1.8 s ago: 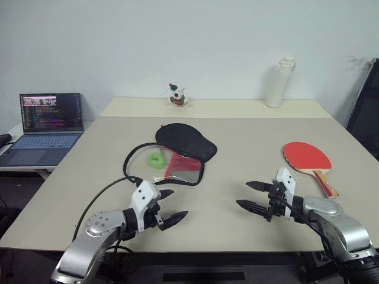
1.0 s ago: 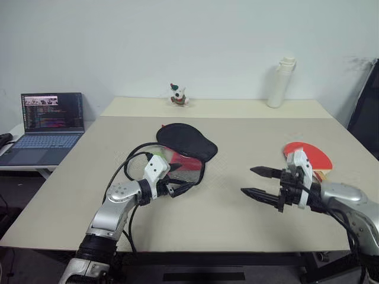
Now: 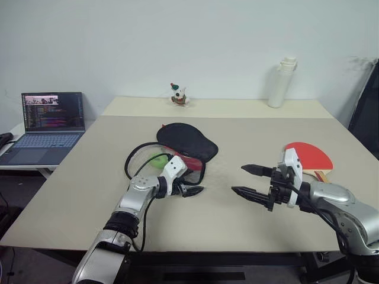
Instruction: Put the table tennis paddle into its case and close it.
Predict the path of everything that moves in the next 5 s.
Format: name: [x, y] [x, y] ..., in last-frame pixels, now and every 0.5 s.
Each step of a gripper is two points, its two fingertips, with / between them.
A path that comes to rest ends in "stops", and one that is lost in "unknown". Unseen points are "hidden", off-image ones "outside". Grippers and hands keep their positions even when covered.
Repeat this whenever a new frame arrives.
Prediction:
red table tennis paddle: [312, 164] [312, 164] [310, 164] [307, 163] [303, 162] stops
red and black paddle case: [173, 154] [172, 154] [159, 157] [168, 160] [177, 164] [186, 167] [187, 166] [184, 167] [180, 167] [190, 160] [212, 155]
green plush zipper pull: [158, 160] [158, 160] [155, 161] [157, 160] [158, 159] [161, 158] [161, 157] [160, 157] [158, 157] [169, 151] [191, 143]
left gripper: [193, 171]/[204, 188] [194, 175]/[200, 184] [191, 177]/[195, 180] [189, 182]/[192, 190] [186, 187]/[188, 201] [182, 184]/[184, 202] [167, 163]/[177, 174] [161, 164]/[170, 176] [158, 162]/[166, 174] [163, 159]/[171, 173] [174, 164]/[179, 181]
right gripper: [240, 167]/[231, 188] [242, 168]/[232, 188] [246, 165]/[235, 185] [247, 164]/[236, 183] [248, 163]/[237, 181] [248, 159]/[236, 174] [240, 155]/[227, 163] [224, 161]/[217, 166] [215, 162]/[212, 166] [227, 157]/[225, 160] [248, 157]/[246, 160]

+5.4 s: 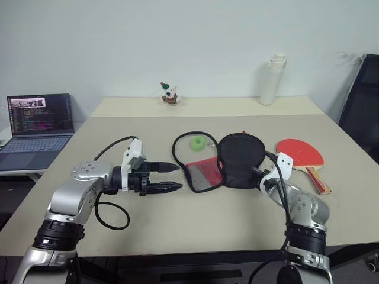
red table tennis paddle: [303, 161] [303, 161] [303, 161] [302, 161] [300, 160] [290, 154] [264, 140] [246, 143] [246, 150] stops
left gripper: [180, 167]/[183, 186] [182, 167]/[185, 186] [184, 167]/[187, 186] [199, 164]/[201, 183] [207, 160]/[209, 181] [203, 162]/[205, 181] [195, 164]/[198, 184] [192, 167]/[196, 185] [191, 168]/[196, 186] [183, 166]/[188, 182] [171, 165]/[176, 172]
right gripper: [253, 167]/[251, 171] [267, 159]/[259, 164] [275, 150]/[259, 157] [313, 162]/[295, 164] [312, 167]/[299, 169] [293, 164]/[288, 167] [267, 154]/[262, 156] [247, 156]/[243, 158] [250, 160]/[242, 161] [252, 153]/[236, 155] [251, 145]/[233, 154]

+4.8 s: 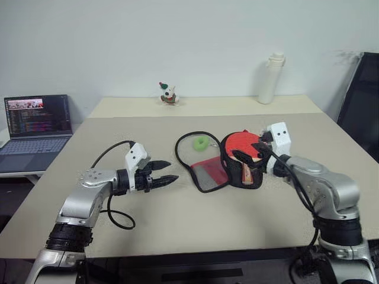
red and black paddle case: [221, 161] [222, 161] [221, 161] [222, 161] [223, 160] [229, 159] [239, 157] [246, 154] [250, 159] [248, 158] [245, 158]
green plush zipper pull: [201, 143] [202, 143] [201, 143] [201, 143] [202, 143] [206, 143] [210, 144] [211, 144] [211, 144] [210, 144] [207, 144]
left gripper: [171, 163]/[179, 176] [175, 166]/[176, 168] [193, 165]/[194, 167] [199, 157]/[200, 159] [193, 162]/[194, 163] [205, 159]/[206, 161] [234, 150]/[235, 152] [262, 141]/[263, 143] [266, 137]/[267, 139] [243, 136]/[244, 139] [213, 138]/[214, 140]
right gripper: [251, 144]/[232, 152] [251, 147]/[234, 157] [255, 150]/[238, 161] [260, 151]/[243, 161] [261, 152]/[244, 162] [265, 152]/[246, 163] [273, 154]/[252, 164] [284, 156]/[265, 167] [302, 158]/[279, 167] [289, 155]/[269, 166] [272, 152]/[257, 164]

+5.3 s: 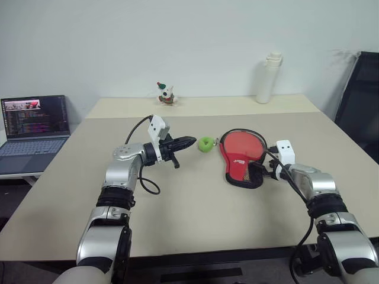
red table tennis paddle: [243, 152] [236, 152] [224, 154] [221, 176] [219, 191] [222, 192] [222, 192] [223, 192] [222, 192] [221, 192] [218, 192]
red and black paddle case: [243, 157] [236, 157] [224, 160] [221, 182] [219, 198] [222, 199] [223, 199] [223, 199] [223, 199] [221, 199] [219, 199]
green plush zipper pull: [206, 144] [200, 145] [196, 145] [191, 155] [187, 162] [190, 163] [191, 163] [191, 162] [191, 162] [191, 162] [190, 151]
left gripper: [196, 138]/[197, 140] [191, 143]/[192, 145] [176, 173]/[177, 175] [179, 187]/[180, 189] [181, 196]/[182, 198] [182, 197]/[182, 199] [181, 187]/[184, 191] [179, 164]/[189, 172] [182, 156]/[195, 166] [188, 163]/[195, 168] [190, 155]/[193, 157]
right gripper: [262, 150]/[249, 163] [244, 162]/[241, 166] [232, 166]/[229, 170] [229, 188]/[226, 192] [229, 204]/[227, 207] [236, 204]/[233, 208] [238, 201]/[231, 206] [229, 181]/[217, 189] [224, 169]/[208, 178] [220, 175]/[204, 184] [220, 182]/[205, 191]

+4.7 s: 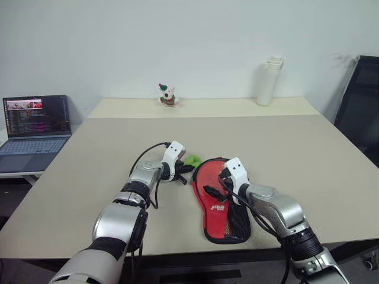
green plush zipper pull: [192, 162] [189, 144] hidden hidden hidden [226, 158] [230, 158] [228, 158] [228, 158] [228, 157] [228, 154]
left gripper: [190, 165]/[195, 167] [189, 148]/[192, 150] [220, 153]/[223, 156] [229, 156]/[232, 160] [232, 159]/[236, 163] [210, 137]/[220, 151] [196, 160]/[204, 176] [210, 176]/[214, 195] [221, 179]/[225, 199] stops
right gripper: [218, 177]/[203, 187] [221, 185]/[205, 193] [220, 198]/[204, 207] [221, 201]/[205, 210] [221, 201]/[205, 211] [234, 194]/[217, 204] [243, 183]/[228, 193] [254, 172]/[240, 183] [246, 147]/[232, 159] [230, 148]/[220, 158] [229, 153]/[225, 157]

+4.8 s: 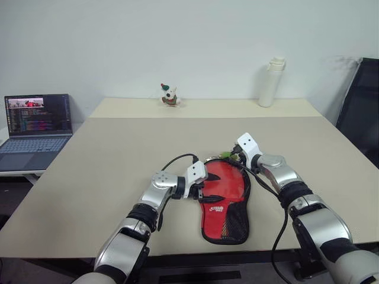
red table tennis paddle: [224, 193] [224, 194] [226, 195] [230, 197] [234, 199] [236, 200] [235, 200] [234, 199] [231, 199] [227, 197] [219, 198]
red and black paddle case: [224, 200] [224, 201] [226, 203] [230, 203] [234, 205] [236, 206] [234, 206] [234, 206] [231, 205] [227, 204] [218, 205]
green plush zipper pull: [228, 156] [228, 152] [239, 153] [254, 157] [263, 171] [268, 178] [265, 171] [263, 167] [259, 166] [252, 165] [241, 164]
left gripper: [221, 179]/[225, 198] [220, 179]/[225, 199] [221, 181]/[225, 201] [222, 182]/[226, 203] [223, 185]/[228, 205] [224, 186]/[229, 206] [222, 187]/[227, 207] [220, 178]/[226, 198] [207, 167]/[215, 185] [200, 163]/[208, 181] [199, 164]/[206, 181]
right gripper: [227, 154]/[223, 159] [231, 151]/[228, 155] [244, 152]/[241, 156] [260, 157]/[257, 161] [270, 173]/[267, 177] [275, 181]/[272, 184] [280, 182]/[273, 188] [279, 178]/[265, 180] [267, 178]/[258, 177] [254, 177]/[250, 178] [242, 173]/[239, 176]

